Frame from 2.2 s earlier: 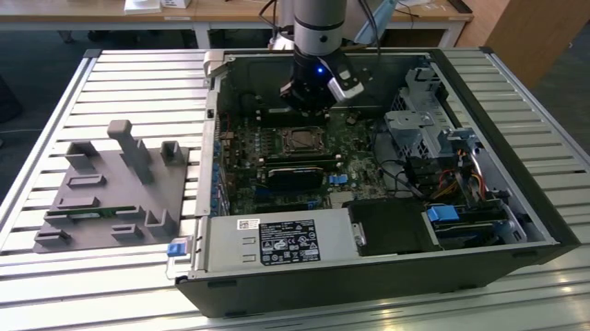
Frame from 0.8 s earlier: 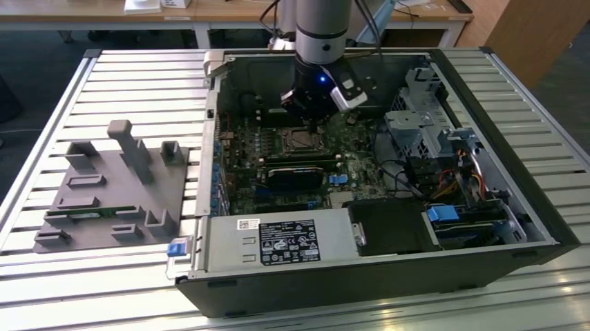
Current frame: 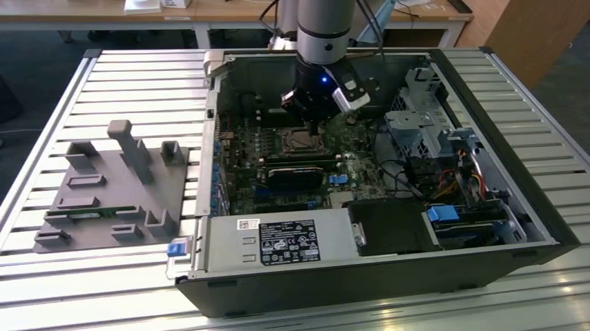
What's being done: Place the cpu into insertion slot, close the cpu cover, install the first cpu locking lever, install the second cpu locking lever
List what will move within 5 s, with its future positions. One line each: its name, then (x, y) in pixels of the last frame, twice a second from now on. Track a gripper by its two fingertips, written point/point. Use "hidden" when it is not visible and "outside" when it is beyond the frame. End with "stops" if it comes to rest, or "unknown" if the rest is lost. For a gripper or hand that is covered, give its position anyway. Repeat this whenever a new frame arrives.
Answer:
gripper: (312, 138)/(312, 138) (312, 140)/(312, 140) (313, 144)/(313, 144) (313, 144)/(313, 144) (313, 144)/(313, 144) (314, 149)/(314, 149) (313, 150)/(312, 150) (307, 151)/(307, 151) (304, 153)/(303, 153) stops

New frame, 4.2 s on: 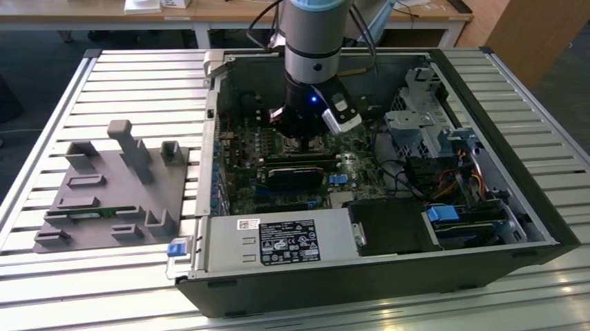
gripper: (303, 154)/(303, 154) (303, 153)/(303, 153) (302, 153)/(302, 154) (299, 154)/(299, 154) (300, 156)/(299, 156) (299, 157)/(298, 157) (296, 158)/(295, 158) (295, 159)/(294, 159) stops

